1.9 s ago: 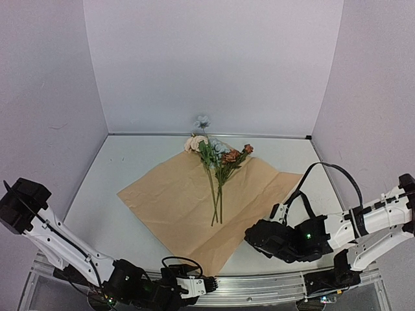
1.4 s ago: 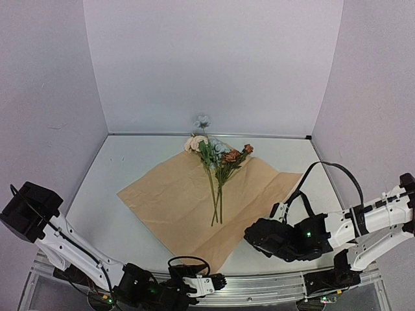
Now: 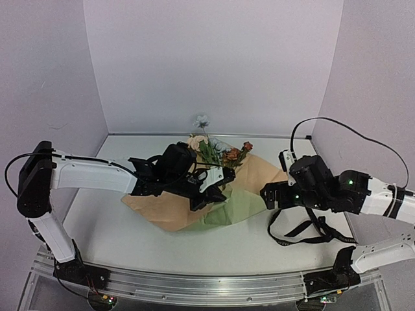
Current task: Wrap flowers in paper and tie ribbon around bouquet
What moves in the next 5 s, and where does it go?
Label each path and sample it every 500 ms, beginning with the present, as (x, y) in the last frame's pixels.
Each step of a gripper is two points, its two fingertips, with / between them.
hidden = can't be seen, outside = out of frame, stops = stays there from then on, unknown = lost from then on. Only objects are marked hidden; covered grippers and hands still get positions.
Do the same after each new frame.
left gripper: (226, 199)/(226, 197) (225, 198)/(225, 197) (223, 198)/(223, 196) (222, 198)/(222, 196) (222, 198)/(222, 196) (218, 199)/(218, 197) (217, 196)/(217, 193) (218, 191)/(218, 188) (209, 180)/(209, 178) (200, 170)/(200, 167) (196, 200)/(198, 197)
right gripper: (267, 208)/(261, 193) (255, 203)/(252, 188) (242, 199)/(244, 182) (230, 194)/(235, 177) (224, 198)/(227, 183) (221, 198)/(223, 187) (222, 199)/(225, 186) (224, 197)/(225, 189) (227, 197)/(227, 194) (228, 197)/(228, 194) (229, 194)/(228, 191)

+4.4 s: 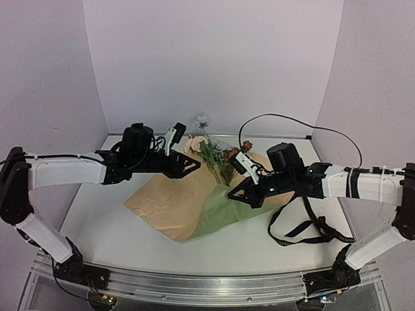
left gripper: (200, 166)/(200, 163) (197, 196)/(198, 193) (192, 225)/(196, 220) (177, 218)/(183, 213) (169, 195)/(175, 191) (177, 187)/(180, 184) (194, 210)/(196, 208) (190, 215)/(193, 213) (186, 212)/(188, 210) stops
right gripper: (228, 197)/(228, 194) (229, 194)/(228, 192) (230, 191)/(229, 189) (232, 185)/(231, 182) (231, 181)/(229, 178) (228, 178)/(226, 174) (225, 175)/(222, 170) (227, 173)/(225, 168) (242, 189)/(240, 181) (242, 208)/(240, 204) (232, 210)/(229, 206)

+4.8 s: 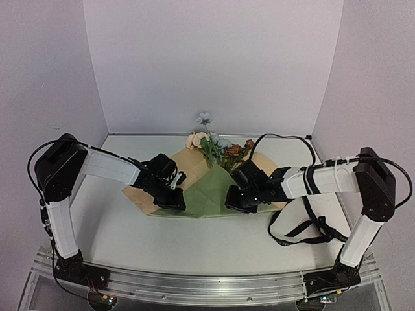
left gripper: (184, 210)/(186, 208) (182, 210)/(185, 208) (181, 210)/(184, 208) (181, 210)/(183, 208) (179, 210)/(182, 208) (179, 210)/(182, 208) (179, 210)/(182, 208) (180, 211)/(182, 209) (203, 196)/(205, 194) (230, 214)/(232, 212) (237, 214)/(239, 211)
right gripper: (228, 208)/(225, 205) (240, 213)/(238, 210) (253, 218)/(250, 215) (268, 221)/(266, 218) (277, 217)/(274, 214) (271, 222)/(268, 217) (269, 217)/(267, 213) (271, 220)/(268, 216) (270, 218)/(268, 215) stops

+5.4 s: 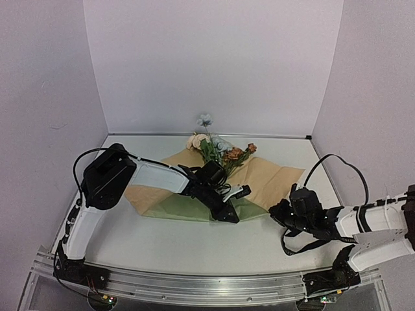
tan and green wrapping paper: (211, 185) (213, 188) (215, 194) (218, 198) (218, 198) (210, 198) (203, 198) (201, 199) stops
peach flower stem: (206, 156) (209, 159) (212, 163) (214, 166) stops
blue flower stem: (217, 150) (220, 154) (223, 157) (225, 159) stops
orange rose bunch: (233, 166) (236, 169) (239, 173) (242, 175) (242, 175) (242, 175) (240, 174) stops
left gripper: (237, 223)/(239, 220) (243, 225)/(246, 222) (244, 209)/(247, 207) (204, 213)/(206, 210) (188, 231)/(191, 229) (189, 233)/(192, 230) (189, 232)/(192, 229) (188, 216)/(193, 212) (187, 183)/(195, 176) (195, 183)/(202, 176) (196, 182)/(201, 176)
right gripper: (270, 214)/(268, 210) (274, 211)/(272, 207) (278, 217)/(276, 213) (287, 219)/(285, 215) (285, 213)/(283, 209) (259, 206)/(257, 203) (226, 206)/(224, 203) (216, 212)/(214, 209) (213, 211)/(211, 207) (214, 215)/(212, 212) (212, 216)/(210, 213)

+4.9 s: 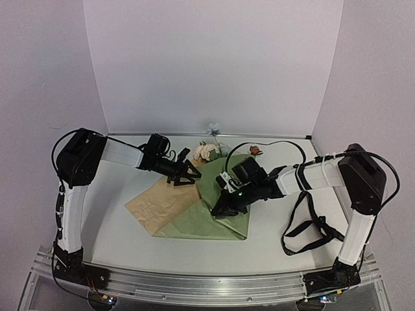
left gripper: (195, 183)/(202, 176) (198, 181)/(201, 178) (199, 180)/(204, 176) (200, 180)/(207, 174) (204, 180)/(209, 175) (208, 180)/(211, 177) (206, 177)/(207, 174) (201, 183)/(202, 181) (197, 186)/(199, 183) (198, 186)/(199, 184) (205, 194)/(207, 192)
right gripper: (213, 216)/(211, 213) (213, 216)/(211, 214) (230, 214)/(228, 211) (247, 212)/(245, 209) (246, 210)/(245, 207) (244, 208)/(242, 205) (241, 205)/(240, 203) (236, 221)/(232, 218) (234, 231)/(229, 227) stops

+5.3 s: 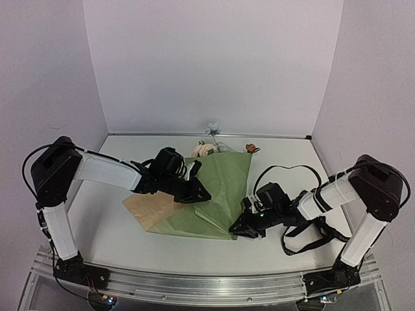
tan and green wrapping paper: (196, 198) (196, 198) (196, 198) (196, 198) (196, 198) (195, 197) (192, 196) (185, 196) (180, 197) stops
peach flower stem: (212, 166) (212, 166) (212, 166) (212, 166) (211, 166) (209, 166) (205, 166) (202, 166) (199, 167) (196, 167) (195, 167)
blue flower stem: (220, 159) (220, 159) (220, 159) (220, 159) (220, 159) (217, 159) (213, 158) (211, 159) (208, 160) (206, 159) (205, 159)
orange rose bunch: (234, 172) (234, 172) (234, 172) (234, 172) (234, 172) (231, 171) (228, 170) (225, 172) (222, 174) (220, 174) (219, 172)
left gripper: (209, 200)/(211, 197) (204, 212)/(206, 209) (200, 218)/(202, 216) (200, 218)/(202, 216) (200, 218)/(202, 216) (200, 218)/(202, 216) (197, 218)/(200, 215) (185, 217)/(188, 214) (178, 217)/(181, 214) stops
right gripper: (233, 234)/(229, 230) (234, 230)/(230, 226) (235, 224)/(230, 220) (237, 210)/(232, 205) (240, 195)/(237, 190) (244, 180)/(241, 175) (248, 168)/(246, 162) (245, 171)/(242, 165) (225, 179)/(221, 173) (238, 174)/(234, 168) (241, 172)/(238, 167)

